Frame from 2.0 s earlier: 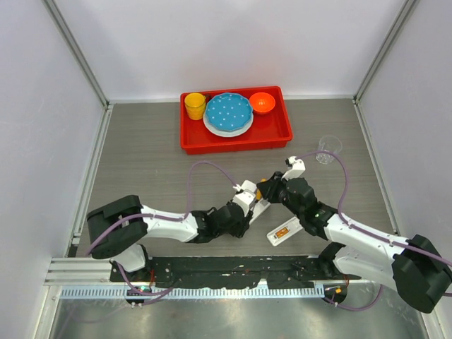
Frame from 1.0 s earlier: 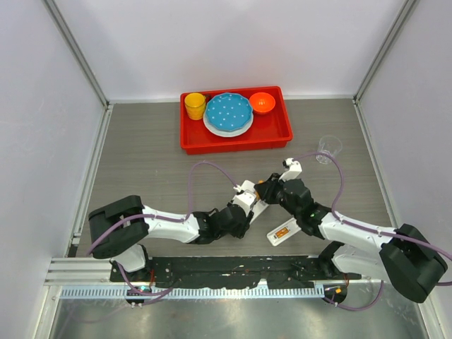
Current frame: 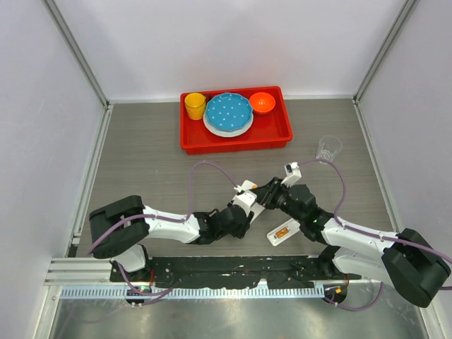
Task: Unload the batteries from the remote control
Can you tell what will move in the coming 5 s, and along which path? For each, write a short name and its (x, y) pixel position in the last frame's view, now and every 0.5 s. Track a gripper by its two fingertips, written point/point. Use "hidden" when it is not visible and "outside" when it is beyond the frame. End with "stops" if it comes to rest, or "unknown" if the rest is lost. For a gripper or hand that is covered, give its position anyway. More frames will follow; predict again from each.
orange-handled screwdriver: (253, 198) (254, 197) (257, 200) (261, 199) (266, 201) (263, 203) (259, 204) (257, 203) (253, 203) (255, 205) (256, 206)
robot's left gripper: (241, 221)/(248, 226) (232, 221)/(248, 232) (228, 214)/(243, 220) (246, 223)/(256, 227) (250, 217)/(258, 220) (241, 215)/(249, 218) (239, 215)/(247, 217) stops
robot's right gripper: (249, 191)/(252, 192) (253, 187)/(256, 188) (256, 188)/(260, 189) (261, 188)/(264, 188) (266, 189)/(270, 189) (265, 191)/(269, 192) (262, 193)/(266, 194) (261, 191)/(264, 192) (258, 189)/(261, 191) (252, 193)/(256, 194) (252, 191)/(257, 191)

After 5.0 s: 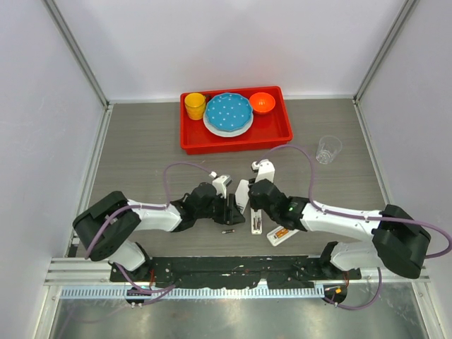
orange-handled screwdriver: (256, 206) hidden hidden hidden (264, 202) (261, 206) (261, 208) (266, 207) (267, 207) (264, 203) (259, 196)
robot's left gripper: (237, 216)/(244, 219) (236, 217)/(244, 219) (236, 217)/(244, 219) (238, 217)/(245, 219) (240, 217)/(247, 219) (240, 218)/(247, 220) (242, 219)/(248, 220) (246, 222)/(253, 224) (254, 226)/(259, 227) (256, 224)/(262, 226) (240, 206)/(253, 211)
robot's right gripper: (250, 193)/(255, 192) (251, 198)/(255, 196) (251, 198)/(256, 196) (262, 195)/(267, 194) (262, 195)/(266, 194) (258, 200)/(263, 199) (258, 200)/(263, 200) (271, 196)/(275, 198) (268, 196)/(272, 198) (266, 197)/(270, 199) (259, 182)/(263, 183)

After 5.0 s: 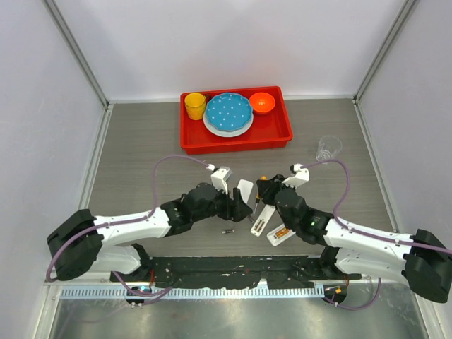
orange-handled screwdriver: (258, 195) (254, 195) (250, 195) (232, 191) (231, 195) (233, 195) (236, 197) (234, 196) (229, 193) stops
robot's left gripper: (239, 205)/(252, 210) (249, 204)/(259, 209) (251, 206)/(252, 206) (232, 204)/(234, 204) (231, 209)/(233, 210) (234, 208)/(236, 209) (235, 206)/(243, 212) (244, 211)/(245, 213) (229, 202)/(232, 203) (231, 204)/(234, 206) (233, 204)/(236, 206)
robot's right gripper: (259, 181)/(263, 182) (252, 184)/(256, 184) (250, 183)/(254, 183) (245, 173)/(261, 174) (233, 186)/(240, 185) (232, 185)/(233, 185) (236, 191)/(237, 190) (237, 189)/(237, 187) (237, 178)/(243, 173) (229, 180)/(232, 178) (231, 186)/(232, 183)

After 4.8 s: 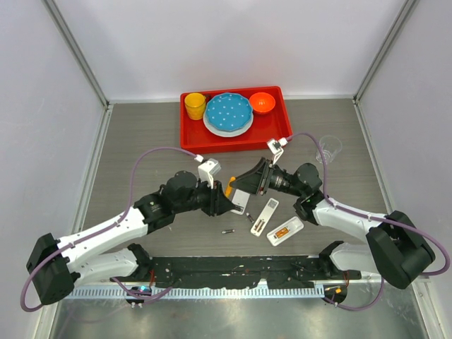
orange-handled screwdriver: (227, 192) (230, 193) (235, 194) (265, 183) (278, 184) (279, 187) (275, 188) (272, 189) (271, 187) (271, 186) (274, 184)
wide white remote control: (242, 196) (242, 196) (242, 196) (242, 196) (242, 196) (240, 197) (228, 200) (221, 203) (224, 202) (229, 199) (231, 193)
small dark battery: (238, 208) (238, 208) (238, 208) (238, 208) (238, 208) (236, 208) (226, 212) (219, 215) hidden hidden hidden
robot's left gripper: (231, 204)/(234, 206) (235, 206)/(238, 207) (228, 201)/(241, 209) (218, 199)/(236, 205) (236, 195)/(255, 205) (234, 188)/(254, 197) (230, 191)/(243, 196) (206, 203)/(229, 203) (206, 213)/(229, 210) (232, 209)/(252, 205) (240, 199)/(260, 199)
robot's right gripper: (230, 184)/(232, 180) (231, 185)/(231, 184) (237, 183)/(238, 182) (275, 170)/(278, 170) (284, 176)/(287, 176) (284, 178)/(287, 178) (280, 180)/(284, 180) (274, 180)/(277, 180) (270, 179)/(273, 179) (275, 176)/(278, 176) (278, 176)/(282, 177)

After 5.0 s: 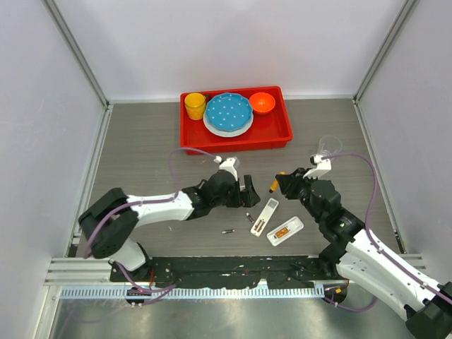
orange-handled screwdriver: (275, 184) (261, 184) (250, 180) (249, 180) (249, 180) (249, 179) (253, 181) (251, 186) (245, 191) (245, 189) (251, 185)
wide white remote control: (232, 193) (232, 196) (232, 196) (232, 196) (232, 196) (232, 196) (232, 195) (234, 198) (233, 206) stops
small dark battery: (250, 218) (250, 218) (250, 218) (250, 218) (250, 218) (250, 218) (250, 218) (250, 218) (248, 226) (245, 232) (245, 232)
small dark battery: hidden (244, 192) (244, 192) (244, 192) (244, 192) (244, 192) (245, 195) (244, 200) (236, 217) (229, 234) (229, 234)
robot's left gripper: (240, 198)/(259, 198) (213, 187)/(235, 193) (211, 189)/(230, 197) (214, 192)/(231, 201) (215, 193)/(231, 201) (216, 193)/(230, 200) (218, 190)/(231, 196) (223, 184)/(234, 189) (229, 188)/(238, 193) (224, 192)/(237, 198) (213, 204)/(227, 206)
robot's right gripper: (278, 176)/(281, 176) (263, 176)/(267, 176) (252, 170)/(255, 170) (251, 171)/(255, 171) (252, 170)/(256, 170) (250, 170)/(254, 170) (258, 170)/(261, 172) (256, 173)/(259, 174) (246, 175)/(249, 176) (247, 174)/(250, 175) (256, 171)/(259, 172)

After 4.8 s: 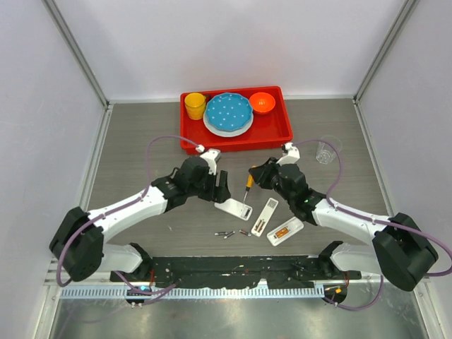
orange-handled screwdriver: (249, 185) (256, 184) (263, 183) (259, 190) (252, 193) (247, 194) (246, 193) (248, 193) (246, 194) stops
wide white remote control: (233, 208) (239, 204) (244, 200) (244, 199) (244, 198) (244, 199) (244, 199) (244, 198) (244, 198) (246, 199) (249, 199)
robot's left gripper: (215, 192)/(230, 196) (219, 215)/(232, 214) (236, 198)/(249, 196) (233, 192)/(248, 192) (224, 207)/(232, 208) (232, 219)/(235, 219) (239, 217)/(240, 217) (238, 215)/(239, 215) (235, 214)/(236, 214) (235, 213)/(236, 213) (236, 210)/(236, 210)
robot's right gripper: (252, 170)/(255, 171) (262, 171)/(265, 172) (267, 169)/(270, 170) (261, 177)/(264, 178) (254, 179)/(257, 179) (247, 181)/(250, 181) (248, 183)/(251, 182) (248, 180)/(252, 180) (243, 180)/(247, 179) (241, 181)/(245, 181) (246, 178)/(249, 179)

